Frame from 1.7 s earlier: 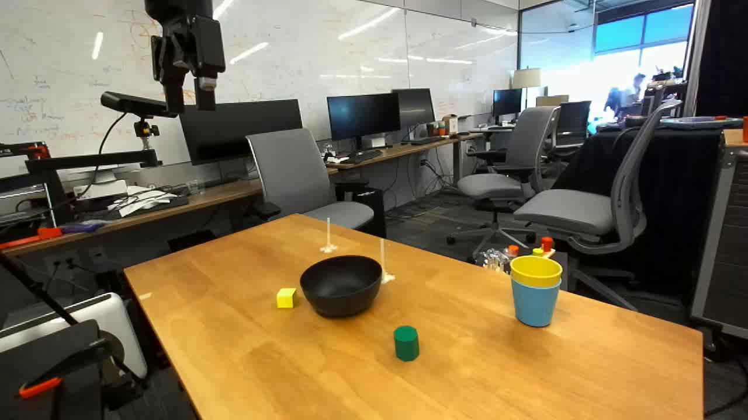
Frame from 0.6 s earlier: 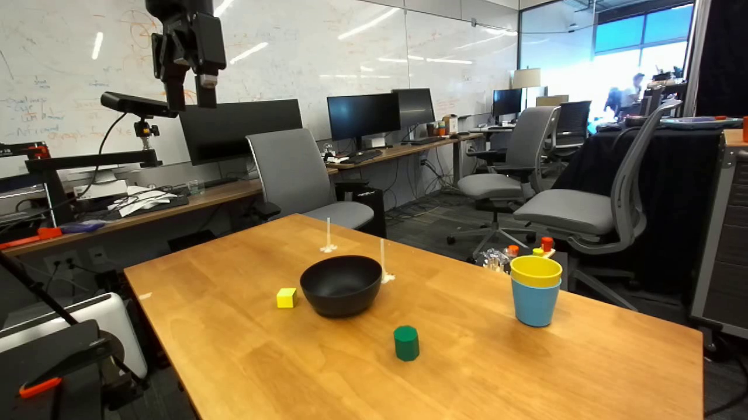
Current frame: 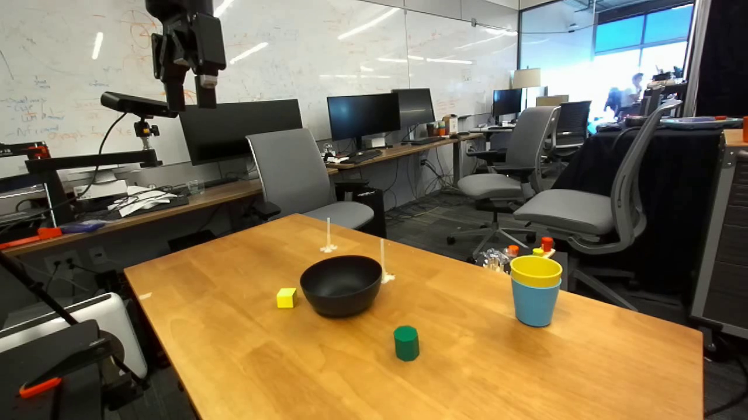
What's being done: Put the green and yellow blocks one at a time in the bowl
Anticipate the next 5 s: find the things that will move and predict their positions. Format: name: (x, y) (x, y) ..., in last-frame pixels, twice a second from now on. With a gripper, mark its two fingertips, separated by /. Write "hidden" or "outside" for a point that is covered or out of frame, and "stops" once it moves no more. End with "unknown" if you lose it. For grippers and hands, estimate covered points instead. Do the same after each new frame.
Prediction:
gripper: (208, 108)/(180, 112) (251, 111)/(224, 120) (310, 115)/(284, 129) (378, 139)/(355, 143) (404, 203)/(385, 191) (419, 243)/(400, 224) (408, 278)/(389, 258) (416, 309)/(394, 287) (416, 339)/(395, 314) (418, 353)/(396, 327) (420, 351)/(405, 334)

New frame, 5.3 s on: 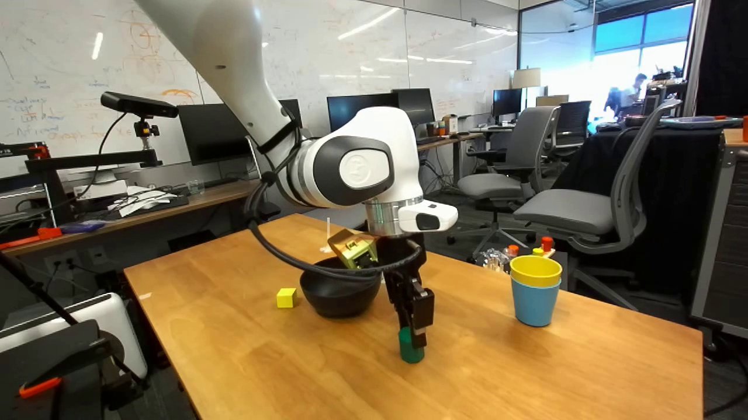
green cylinder block: (411, 345) (406, 293) (400, 240) (373, 240) (343, 247) (338, 264) (336, 282) (336, 292) stops
gripper: (420, 346)/(408, 334) (422, 333)/(410, 322) (414, 244)/(401, 239) (364, 208)/(351, 205) (349, 238)/(335, 237) (353, 267)/(338, 267) (350, 281)/(335, 280) (350, 293)/(332, 291) (362, 272)/(332, 271) (349, 232)/(323, 233) (318, 228)/(296, 226)

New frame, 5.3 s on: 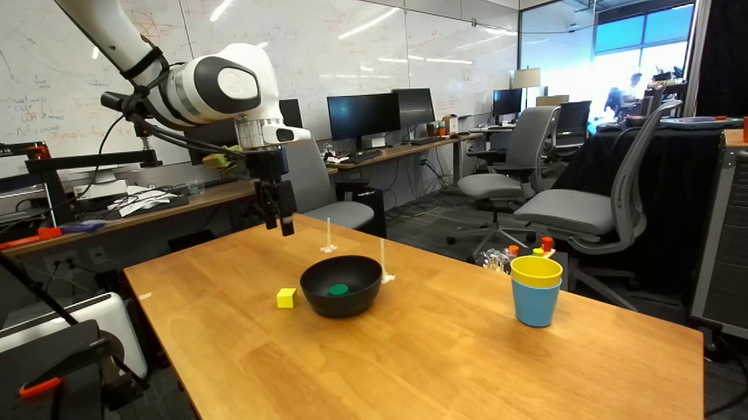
yellow cube block: (286, 297) (286, 297) (286, 297) (286, 297) (286, 297) (286, 297) (286, 297) (287, 297) (288, 292) (289, 262) (301, 238)
gripper: (289, 235)/(273, 229) (261, 249)/(258, 235) (272, 266)/(276, 250) (270, 284)/(275, 267) (277, 293)/(283, 275) (283, 300)/(288, 282) (284, 304)/(288, 286) (282, 301)/(284, 293) (282, 299)/(283, 293) (283, 280)/(283, 274) (293, 232)/(291, 227)

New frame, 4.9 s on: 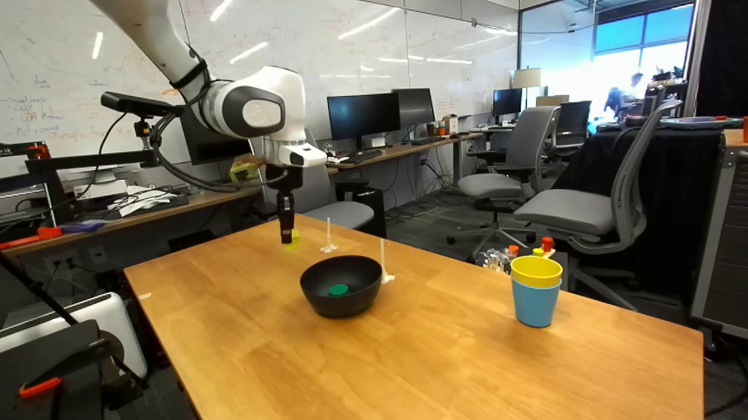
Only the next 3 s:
yellow cube block: (290, 239) (332, 236) (349, 256) (350, 275) (351, 283) stops
gripper: (287, 244)/(286, 238) (326, 228)/(323, 224) (345, 262)/(340, 258) (346, 279)/(340, 276) (349, 284)/(339, 279) (354, 284)/(332, 275) (355, 254)/(331, 251)

